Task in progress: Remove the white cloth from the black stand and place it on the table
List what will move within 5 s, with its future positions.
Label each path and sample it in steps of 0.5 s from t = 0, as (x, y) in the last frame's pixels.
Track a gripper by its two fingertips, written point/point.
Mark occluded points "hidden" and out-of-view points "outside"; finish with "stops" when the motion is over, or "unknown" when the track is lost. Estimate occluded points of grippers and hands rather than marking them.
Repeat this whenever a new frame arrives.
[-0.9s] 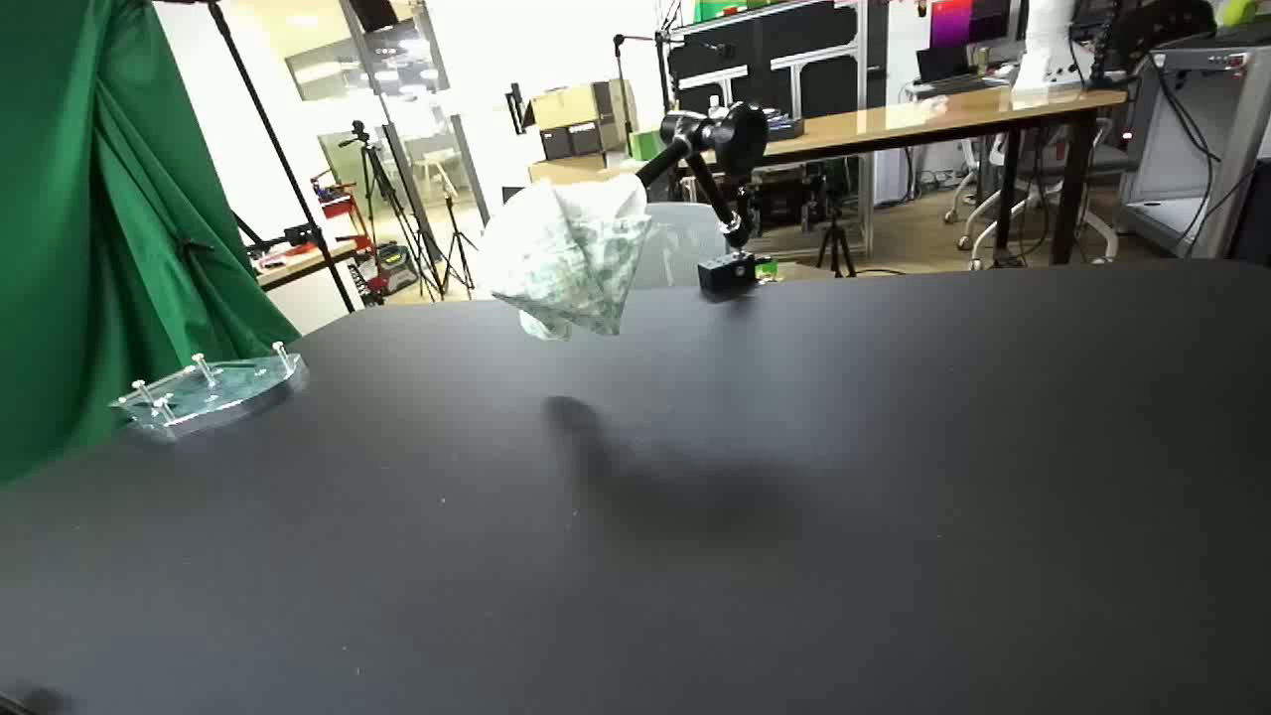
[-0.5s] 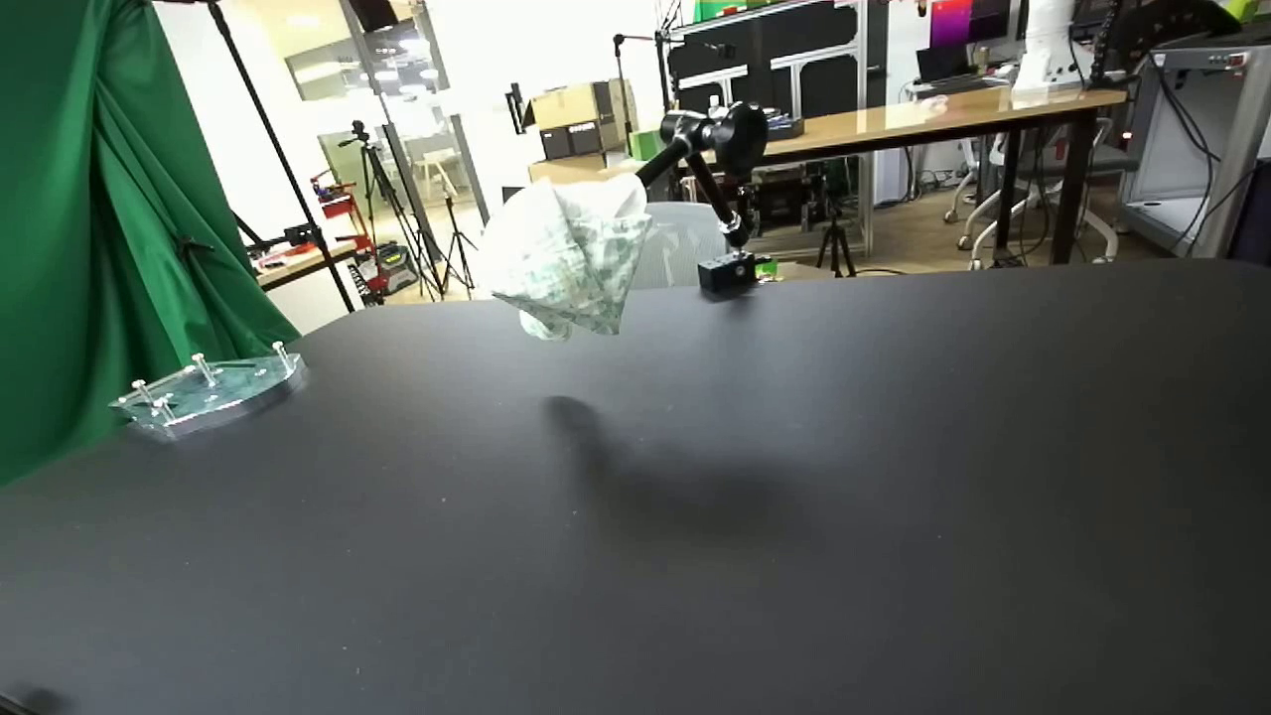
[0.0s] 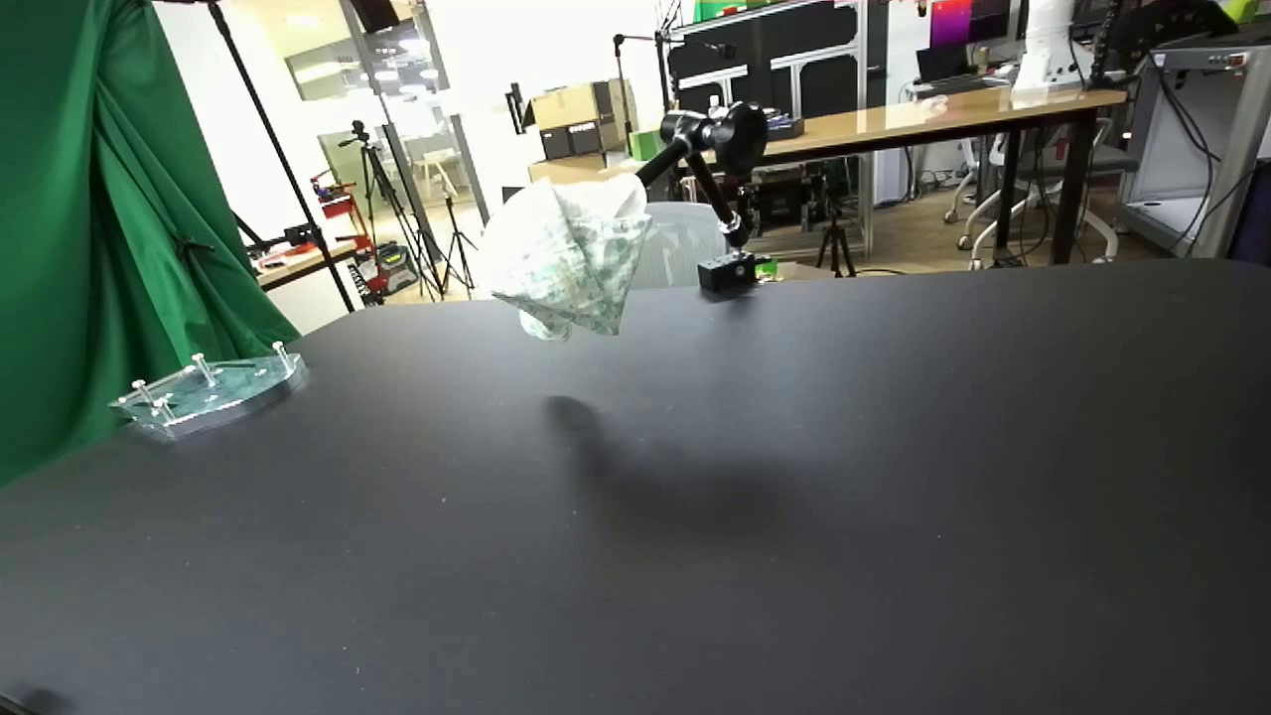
white cloth with green pattern: (566, 250) (566, 250) (566, 250) (567, 251) (565, 249) (553, 238) (549, 219) (569, 177) (635, 183) (668, 294) (652, 394)
gripper: outside/(392, 26) (548, 78)/(446, 111) (558, 169)/(467, 193) (568, 206)/(487, 228) (558, 244)/(523, 253) (535, 248)/(531, 249) (497, 190)/(492, 191) (501, 131)/(496, 133) (609, 110)/(604, 112) (635, 259)/(629, 260) (616, 373)/(609, 374)

